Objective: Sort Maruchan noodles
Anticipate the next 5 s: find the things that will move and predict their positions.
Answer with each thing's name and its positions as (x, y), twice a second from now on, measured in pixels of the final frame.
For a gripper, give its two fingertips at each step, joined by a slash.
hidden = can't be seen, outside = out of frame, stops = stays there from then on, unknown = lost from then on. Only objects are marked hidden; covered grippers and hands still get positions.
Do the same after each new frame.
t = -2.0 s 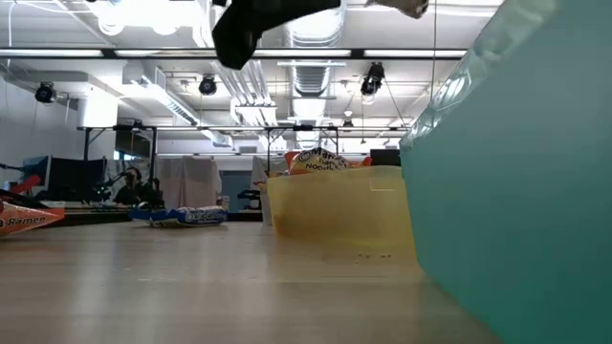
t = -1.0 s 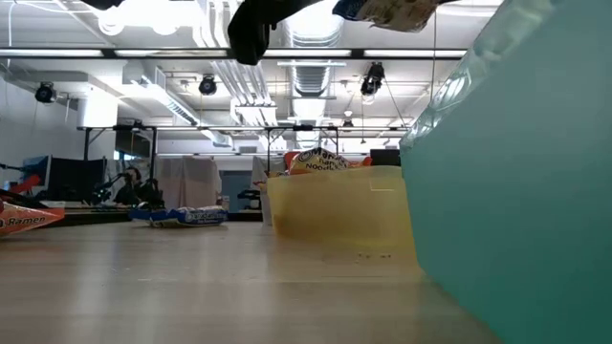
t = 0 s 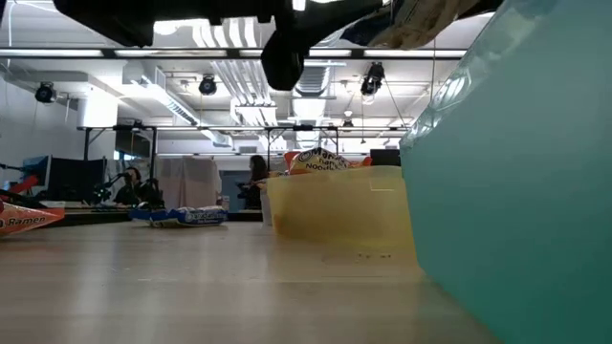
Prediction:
blue Maruchan ramen packet: (406, 11) (396, 4) (386, 6) (383, 6) (384, 3) (384, 1) (385, 0) (388, 0) (395, 0) stops
left gripper: (387, 2)/(382, 0) (337, 39)/(357, 0) (344, 47)/(360, 0) (356, 44)/(363, 0) (361, 38)/(362, 0) (368, 34)/(363, 0) (371, 33)/(366, 0) (370, 34)/(370, 1) (371, 13)/(369, 0) (371, 6)/(368, 0) (369, 7)/(369, 0)
right gripper: (430, 17)/(426, 0) (418, 9)/(418, 0) (406, 14)/(406, 0) (402, 13)/(402, 0) (402, 5)/(402, 0) outside outside (411, 2)/(411, 0) (412, 2)/(413, 0) stops

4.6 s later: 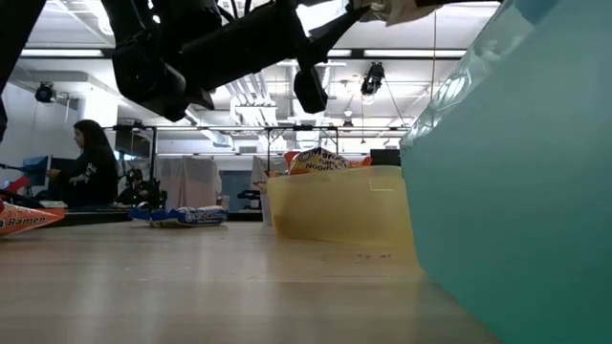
blue Maruchan ramen packet: (397, 0) (398, 0) (395, 4) (391, 9) (386, 13) (374, 36) (409, 18) (435, 9) (435, 24) (445, 24) (454, 24)
left gripper: (371, 6)/(368, 0) (369, 7)/(369, 0) (366, 12)/(367, 4) (364, 17)/(364, 10) (361, 23)/(361, 15) (359, 34)/(361, 22) (396, 15)/(400, 10) (423, 7)/(429, 0) (426, 19)/(435, 0) (435, 24)/(445, 5) (445, 29)/(454, 10)

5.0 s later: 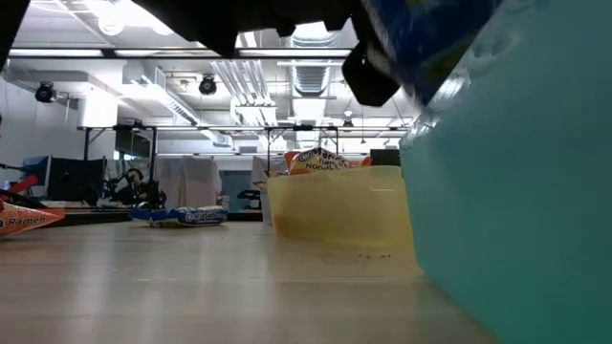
blue Maruchan ramen packet: (454, 24) (442, 69) (422, 99) (412, 110) stops
teal plastic container: (545, 182) (539, 182) (528, 183) (518, 188) (516, 195) stops
left gripper: (445, 29)/(454, 10) (451, 56)/(464, 36) (448, 68)/(464, 48) (426, 86)/(438, 69) (421, 101)/(431, 90) (427, 109)/(436, 101) (425, 112)/(433, 106) (416, 84)/(433, 57) (398, 104)/(431, 81) (384, 128)/(430, 112) (399, 125)/(433, 113)

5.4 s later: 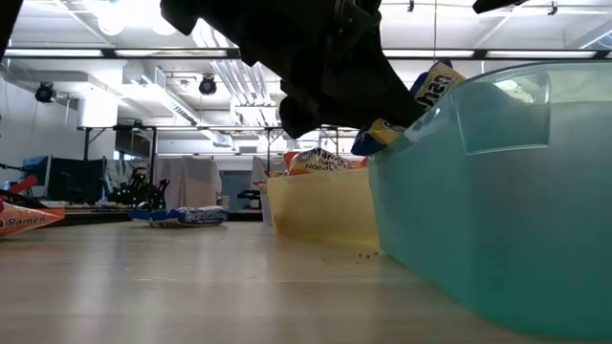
blue Maruchan ramen packet: (419, 111) (439, 90) (451, 79) (423, 112) (417, 122) stops
left gripper: (419, 122)/(428, 118) (432, 98)/(441, 94) (438, 76)/(446, 74) (404, 128)/(411, 124) (394, 137)/(401, 131) (315, 145)/(326, 142) (235, 154)/(251, 154) (181, 169)/(200, 172) (166, 195)/(186, 196) (158, 213)/(180, 210) (162, 217)/(186, 213)

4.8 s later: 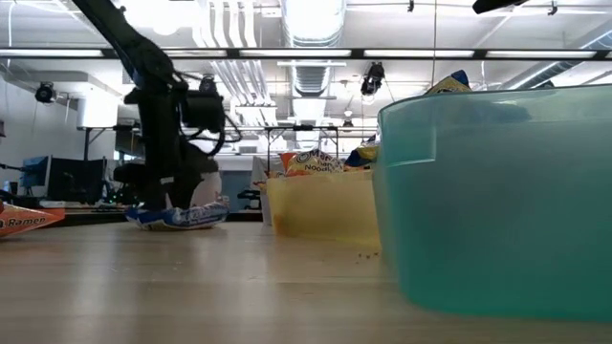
blue Maruchan ramen packet: (421, 122) (421, 122) (421, 122) (421, 122) (421, 122) (421, 122) (421, 122) (421, 122) (423, 122) (432, 122) (442, 122)
blue Maruchan ramen packet: (178, 217) (186, 225) (187, 226) (187, 226) (191, 226) (198, 226) (225, 228) (236, 229) (267, 232) stops
left gripper: (159, 216)/(183, 213) (166, 218)/(191, 212) (176, 213)/(194, 199) (163, 195)/(182, 185) (138, 219)/(168, 211) (129, 222)/(176, 216) (162, 215)/(202, 209) (182, 213)/(219, 204) (205, 216)/(241, 201) (210, 215)/(244, 200) (214, 214)/(247, 200)
right gripper: (473, 9)/(492, 0) (472, 0)/(490, 0) outside outside (425, 14)/(433, 13) (411, 32)/(419, 34) (374, 91)/(380, 96) (322, 119)/(333, 125) (294, 162)/(323, 169) (294, 183)/(325, 191) (293, 205)/(327, 213)

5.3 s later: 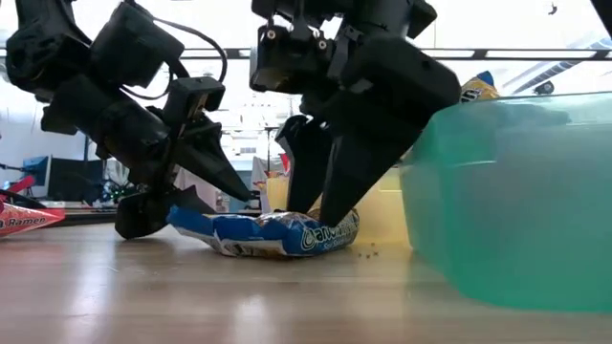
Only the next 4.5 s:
blue Maruchan ramen packet: (270, 233) (272, 233) (273, 232) (274, 227) (278, 211) (319, 166) (386, 101) (445, 66) (492, 77) (501, 93)
left gripper: (216, 214)/(249, 200) (216, 215)/(258, 204) (226, 219)/(267, 210) (235, 218)/(274, 210) (241, 199)/(274, 188) (280, 152)/(306, 137) (341, 85)/(361, 68) (397, 57)/(412, 39) (445, 85)/(459, 71) (457, 108)/(469, 100)
right gripper: (293, 218)/(328, 226) (294, 218)/(333, 231) (286, 216)/(326, 230) (287, 189)/(323, 203) (320, 66)/(335, 74) outside outside outside (524, 24)/(559, 38) (510, 13)/(540, 37)

